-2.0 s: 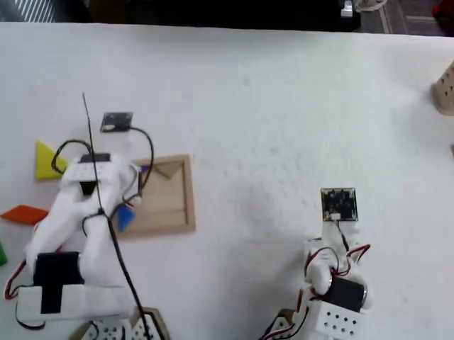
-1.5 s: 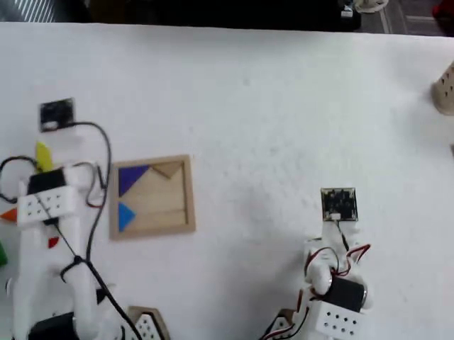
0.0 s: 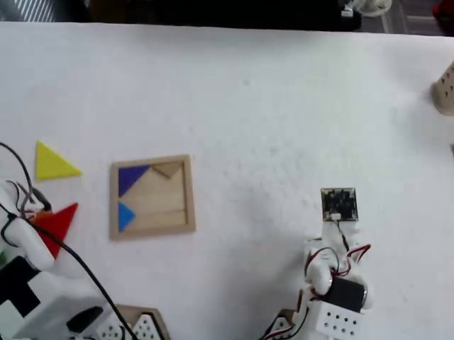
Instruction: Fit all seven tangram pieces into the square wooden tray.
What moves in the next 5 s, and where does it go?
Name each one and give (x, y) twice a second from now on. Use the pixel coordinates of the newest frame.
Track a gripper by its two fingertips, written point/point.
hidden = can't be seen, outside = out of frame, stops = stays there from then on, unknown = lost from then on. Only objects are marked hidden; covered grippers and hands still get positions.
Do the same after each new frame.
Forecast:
orange parallelogram: (30, 217) (30, 218) (30, 216) (35, 202) (69, 179) (124, 182) (145, 185) (145, 191) (145, 198) (140, 198) (147, 189)
large red triangle: (56, 229) (56, 230) (57, 237) (58, 242) stops
left gripper: (23, 227)/(50, 209) (22, 225)/(43, 208) (21, 221)/(39, 206) (25, 205)/(42, 192) (60, 179)/(78, 171) (116, 179)/(136, 178) (137, 177)/(158, 181) (138, 182)/(158, 187) (138, 187)/(159, 194) (134, 186)/(154, 193) (139, 186)/(160, 186)

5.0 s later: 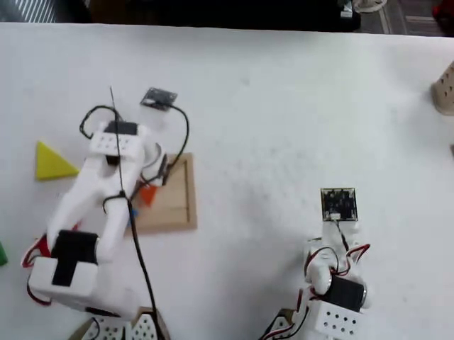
orange parallelogram: (147, 189) (155, 195) (160, 199) (161, 201) (162, 203) (164, 200) (166, 200) (166, 197) (167, 191) (168, 187) (168, 185)
left gripper: (139, 186)/(160, 186) (145, 194)/(164, 188) (148, 198)/(165, 190) (150, 201)/(165, 191) (151, 203)/(165, 193) (151, 199)/(174, 184) (156, 201)/(182, 189) (168, 203)/(177, 203) (170, 197)/(178, 198) (158, 192)/(167, 193) (150, 192)/(159, 193)

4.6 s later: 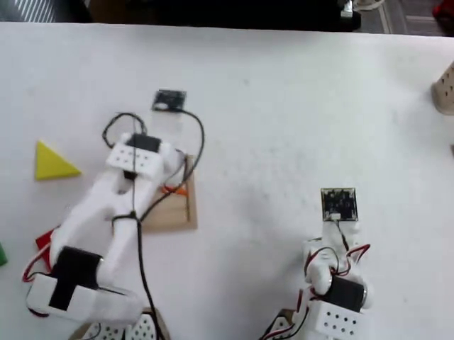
orange parallelogram: (168, 186) (168, 185) (168, 185) (168, 184) (168, 186) (166, 199) (168, 198) (165, 196) (156, 193) stops
left gripper: (156, 191)/(165, 192) (149, 192)/(158, 193) (142, 193)/(150, 194) (139, 180)/(150, 180) (148, 180)/(163, 182) (142, 196)/(159, 200) (161, 201)/(175, 206) (166, 205)/(177, 210) (151, 201)/(163, 204) (133, 200)/(145, 200) (121, 203)/(134, 202)

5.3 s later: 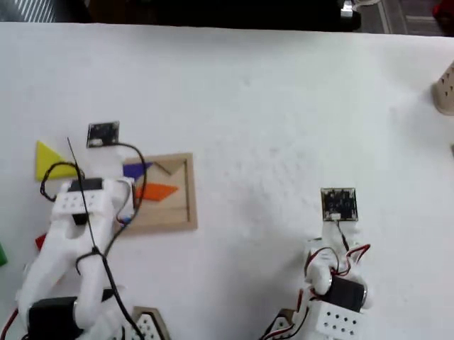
orange parallelogram: (155, 192) (155, 192) (155, 192) (156, 192) (158, 192) (158, 192) (157, 191) (154, 189) (151, 186) (149, 184) (148, 180)
square wooden tray: (155, 194) (155, 194) (155, 194) (155, 194) (155, 194) (155, 194) (155, 194) (154, 193) (154, 192) (151, 191) (148, 189)
left gripper: (117, 208)/(130, 206) (117, 203)/(130, 201) (113, 203)/(126, 201) (139, 193)/(152, 190) (157, 182)/(170, 178) (168, 178)/(181, 176) (169, 182)/(182, 181) (162, 188)/(175, 185) (155, 193)/(168, 190) (153, 190)/(166, 187) (154, 182)/(167, 179)

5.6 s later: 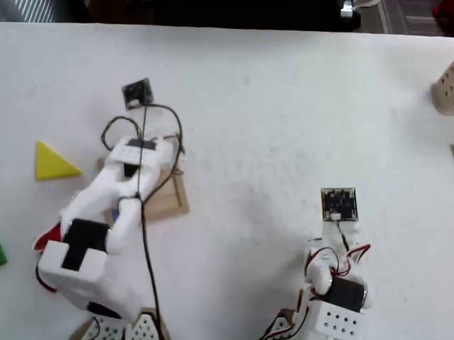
orange parallelogram: (145, 176) (145, 176) (147, 177) (149, 177) (146, 180) (141, 184) (139, 185) (140, 186) (144, 184) (147, 183) (150, 182)
left gripper: (155, 173)/(167, 169) (154, 174)/(167, 170) (152, 172)/(165, 168) (160, 181)/(172, 179) (165, 195)/(177, 195) (152, 203)/(164, 203) (133, 200)/(145, 198) (134, 191)/(147, 189) (139, 194)/(152, 192) (144, 196)/(156, 196) (146, 198)/(159, 198)

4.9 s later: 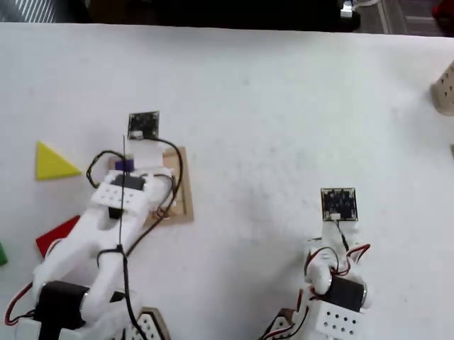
orange parallelogram: (150, 182) (152, 180) (154, 178) (167, 175) (179, 172) (182, 172) (182, 172) (182, 172) (180, 173) (173, 176) (166, 179)
square wooden tray: (150, 189) (150, 189) (150, 189) (150, 189) (157, 188) (162, 187) stops
small blue triangle: hidden hidden (126, 210) hidden hidden hidden hidden (138, 209) hidden hidden (138, 208)
small tan triangle: (163, 210) (163, 210) (163, 210) (168, 208) hidden (189, 196) stops
left gripper: (148, 198)/(160, 198) (139, 197)/(151, 196) (130, 196)/(143, 194) (142, 197)/(155, 196) (165, 197)/(178, 198) (172, 182)/(185, 182) (164, 172)/(177, 170) (142, 170)/(155, 167) (164, 171)/(177, 170) (158, 171)/(170, 171) (151, 172)/(164, 171)

